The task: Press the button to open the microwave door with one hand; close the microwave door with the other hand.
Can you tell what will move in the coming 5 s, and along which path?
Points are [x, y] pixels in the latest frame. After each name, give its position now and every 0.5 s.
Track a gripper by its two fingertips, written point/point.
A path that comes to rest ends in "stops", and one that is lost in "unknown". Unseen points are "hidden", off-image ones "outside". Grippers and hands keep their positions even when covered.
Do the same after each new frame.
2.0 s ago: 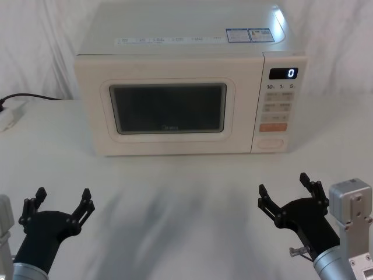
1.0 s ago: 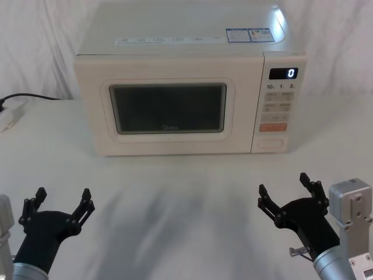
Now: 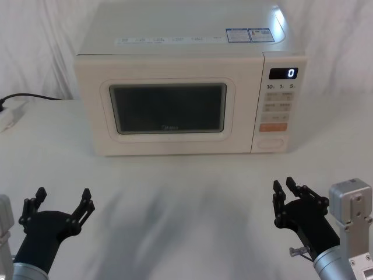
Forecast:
robot's right gripper: [275, 178]/[286, 175] [281, 178]/[282, 178] [275, 174]/[276, 174] [278, 167]/[279, 167] [274, 156]/[275, 155] [273, 149]/[274, 148] [269, 145]/[270, 145] [268, 140]/[269, 140] [271, 138]/[272, 138] stops

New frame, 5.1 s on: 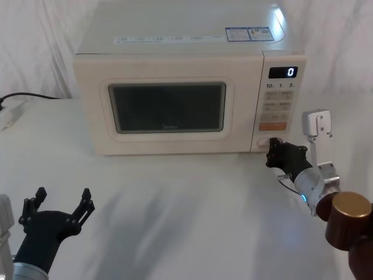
cream microwave door with window: [171, 104] [170, 104] [170, 104] [158, 133] [141, 152] [123, 164] [119, 166] stops
robot's left gripper: [41, 188]/[83, 188] [41, 188]/[83, 188] [41, 188]/[83, 188] [41, 188]/[83, 188] [41, 188]/[83, 188] [41, 188]/[83, 188] [41, 188]/[83, 188] [41, 188]/[83, 188] [41, 188]/[83, 188] [46, 187]/[79, 187] [55, 188]/[69, 188]
robot's right gripper: [271, 136]/[272, 136] [269, 135]/[270, 135] [269, 134]/[270, 134] [269, 133]/[270, 133] [270, 137]/[271, 137] [276, 139]/[277, 139] [273, 146]/[274, 146] [275, 158]/[276, 158] stops

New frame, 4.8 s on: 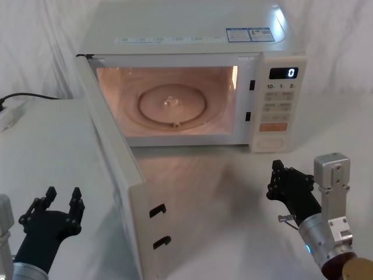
cream microwave door with window: [119, 166] [119, 166] [119, 166] [120, 166] [122, 165] [124, 164] [140, 154] [155, 142] [164, 131] [169, 124] [170, 119]
robot's left gripper: [51, 187]/[74, 187] [60, 190]/[63, 190] [56, 181]/[57, 182] [59, 155]/[61, 156] [76, 138]/[77, 138] [97, 128]/[98, 128] [122, 119]/[123, 119] [143, 110]/[144, 110] [168, 104]/[169, 104] [190, 99]/[191, 99] [190, 90]/[191, 90]

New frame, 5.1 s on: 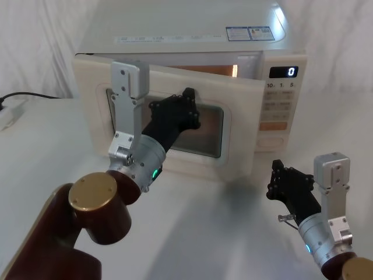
cream microwave door with window: [171, 118] [172, 114] [172, 111] [173, 109] [173, 107] [172, 106] stops
robot's left gripper: [189, 88]/[190, 88] [179, 81]/[180, 81] [175, 84]/[176, 84] [175, 81]/[176, 81] [180, 75]/[181, 75] [182, 70]/[183, 70] [182, 69]/[183, 70] [180, 71]/[181, 71] [182, 68]/[183, 69] [183, 70]/[184, 71] [162, 83]/[164, 83]

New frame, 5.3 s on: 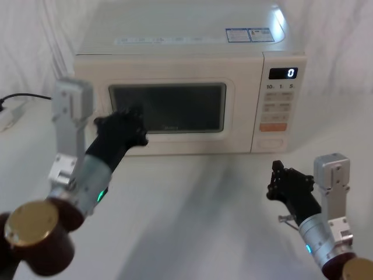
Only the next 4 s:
robot's left gripper: [135, 104]/[136, 104] [99, 140]/[100, 140] [91, 161]/[92, 161] [92, 163]/[93, 163] [92, 163]/[93, 163] [92, 162]/[93, 162] [92, 162]/[93, 162] [86, 159]/[102, 161] [77, 158]/[112, 162]
robot's right gripper: [274, 159]/[275, 158] [274, 159]/[275, 158] [274, 159]/[275, 158] [274, 159]/[275, 158] [273, 159]/[276, 158] [265, 158]/[282, 155] [257, 159]/[289, 154] stops

